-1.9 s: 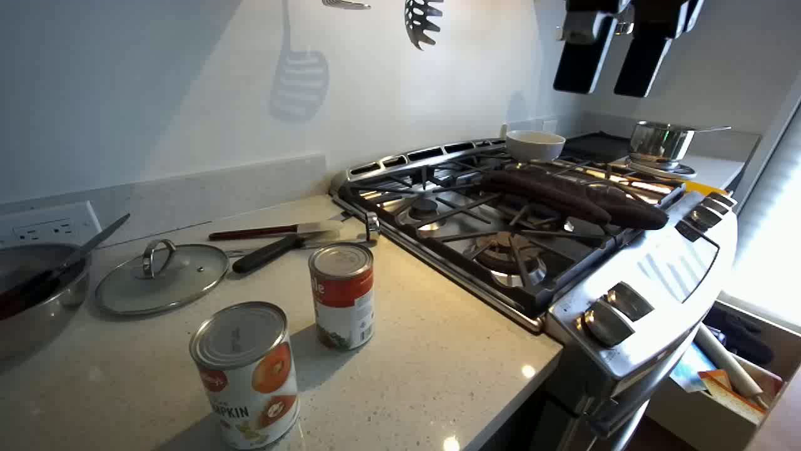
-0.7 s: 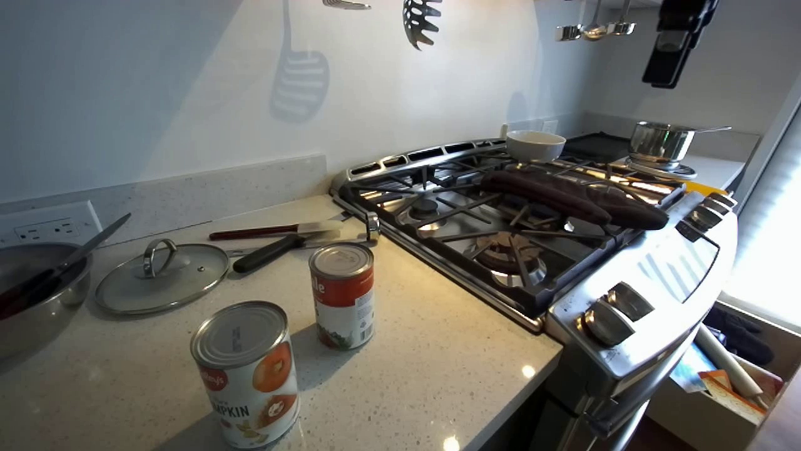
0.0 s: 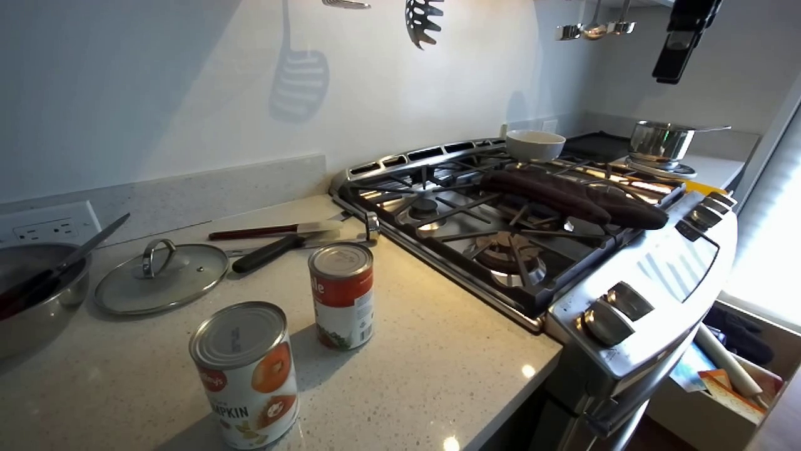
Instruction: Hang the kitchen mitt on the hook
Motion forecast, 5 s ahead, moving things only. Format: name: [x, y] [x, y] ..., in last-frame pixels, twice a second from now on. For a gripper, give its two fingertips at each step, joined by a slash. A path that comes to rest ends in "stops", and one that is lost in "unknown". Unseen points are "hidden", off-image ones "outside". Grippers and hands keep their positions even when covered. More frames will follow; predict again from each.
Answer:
gripper: [667, 83]/[667, 75] [667, 82]/[667, 75] [651, 73]/[643, 65] [650, 78]/[649, 63] [661, 75]/[655, 59] [694, 78]/[698, 39] [664, 110]/[649, 82] [653, 139]/[638, 115] [642, 149]/[629, 127] [625, 149]/[614, 129] [598, 163]/[590, 145]

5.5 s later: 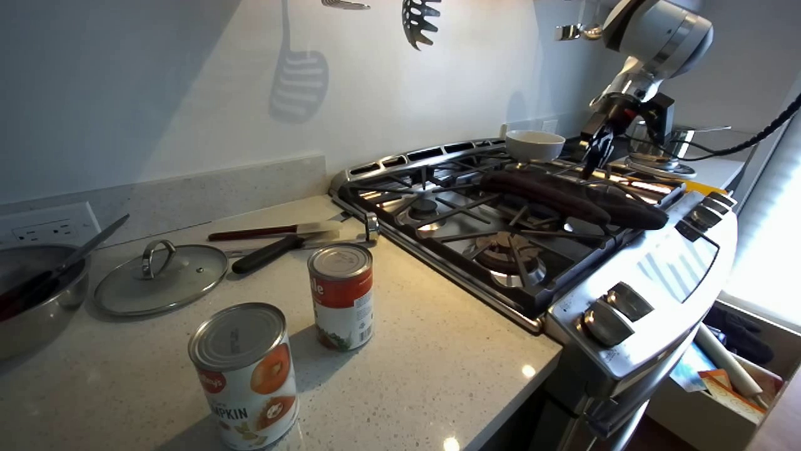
dark maroon oven mitt: [573, 198] [573, 198] [573, 198] [574, 197] [574, 195] [571, 191] [563, 178] [553, 156] [546, 128] [546, 108] [546, 87]
gripper: [581, 179]/[576, 161] [577, 192]/[574, 175] [570, 198]/[569, 188] [567, 198]/[566, 190] [567, 193]/[567, 189] [564, 184]/[564, 181] [562, 166]/[563, 163] [558, 139]/[561, 136] [553, 110]/[557, 108] [556, 77]/[562, 76] [568, 70]/[573, 70]

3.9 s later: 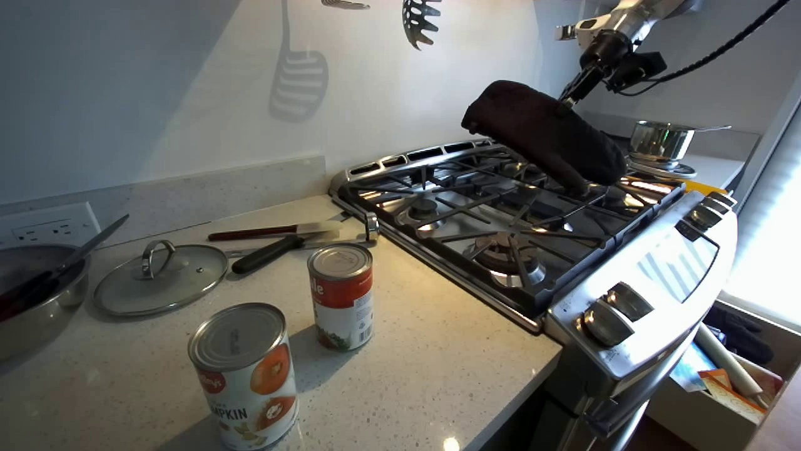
dark maroon oven mitt: [546, 134] [546, 113] [546, 92] [546, 72] [546, 56] [547, 40] [538, 25] [516, 14] [506, 11] [500, 11] [490, 7]
gripper: [554, 118]/[558, 116] [552, 85]/[557, 83] [568, 70]/[573, 69] [564, 59]/[570, 60] [560, 6]/[565, 8] outside outside outside outside outside outside

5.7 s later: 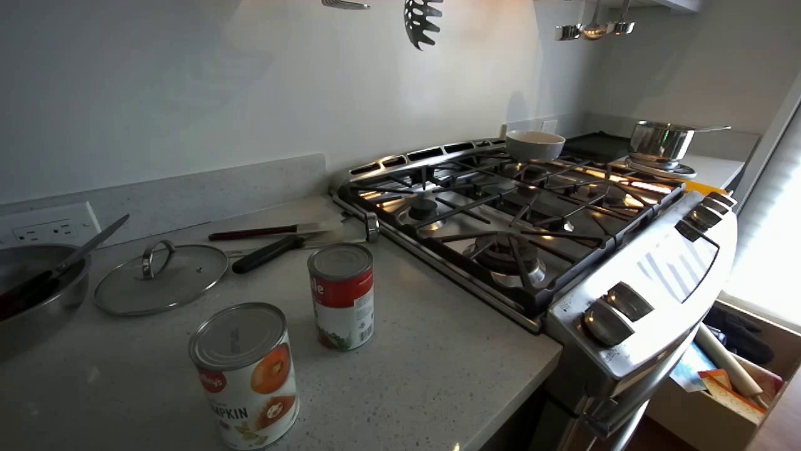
dark maroon oven mitt: hidden hidden [468, 3] [466, 5] [464, 6] [454, 7] [438, 8] [414, 8] [393, 8] [386, 9] [382, 10]

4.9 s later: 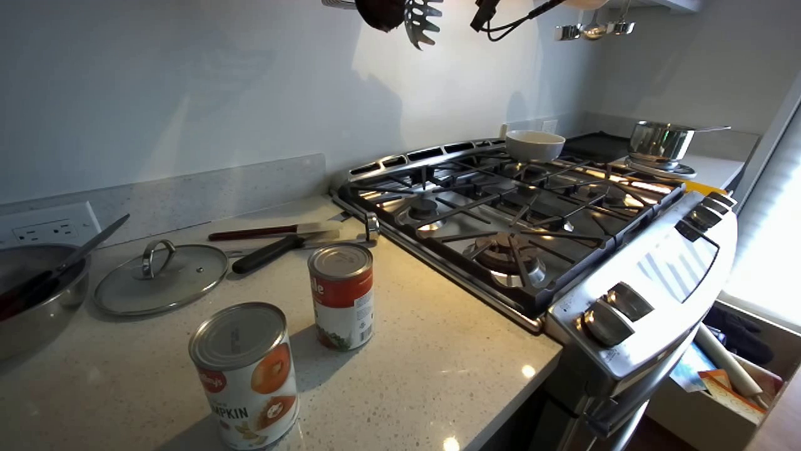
dark maroon oven mitt: [382, 10] [381, 11] [382, 13] [384, 15] [395, 20] [400, 24] [394, 25] [390, 25] [381, 25] stops

